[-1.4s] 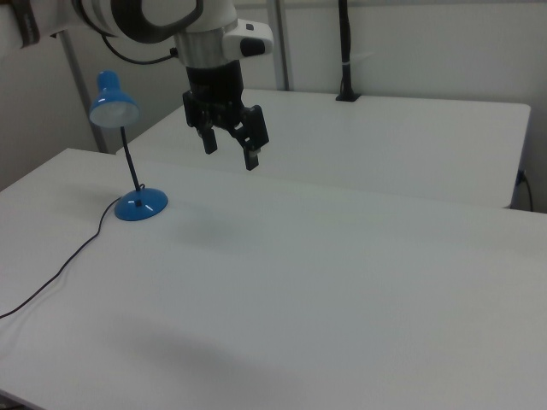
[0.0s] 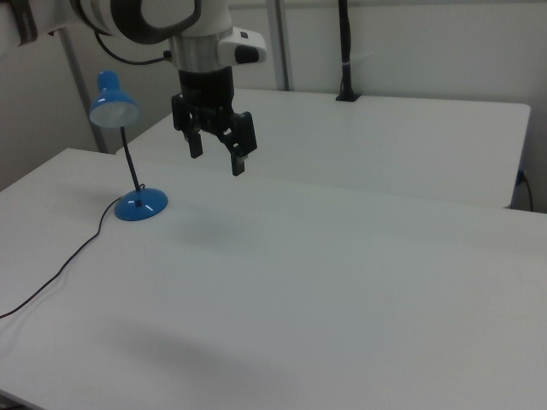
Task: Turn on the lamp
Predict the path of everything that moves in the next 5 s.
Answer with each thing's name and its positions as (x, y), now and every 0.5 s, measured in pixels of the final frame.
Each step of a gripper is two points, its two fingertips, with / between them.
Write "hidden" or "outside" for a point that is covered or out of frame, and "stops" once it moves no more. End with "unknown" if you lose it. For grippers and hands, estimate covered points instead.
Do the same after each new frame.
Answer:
gripper: (237, 173)/(199, 158) (234, 172)/(195, 157) (235, 173)/(196, 157) (232, 176)/(193, 160) (201, 160)/(172, 153) (170, 160)/(169, 160) (159, 171)/(159, 171) (148, 190)/(146, 190) (142, 199)/(140, 199) (141, 199)/(140, 199) (137, 200)/(136, 200)

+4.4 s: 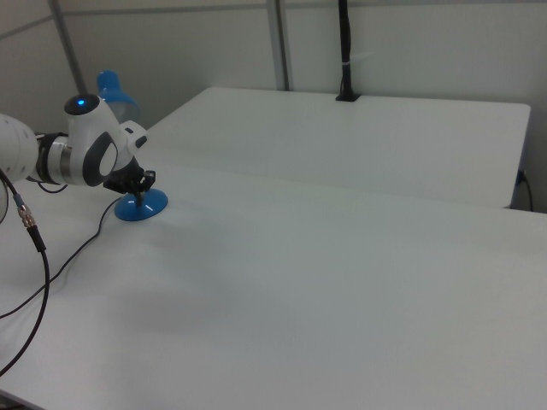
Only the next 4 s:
gripper: (142, 198)/(141, 198) (137, 198)/(136, 198) (137, 203)/(136, 203) (137, 198)/(136, 198) (138, 199)/(137, 199) (139, 195)/(138, 195) (145, 183)/(143, 183) (153, 193)/(151, 193) (172, 197)/(157, 191)

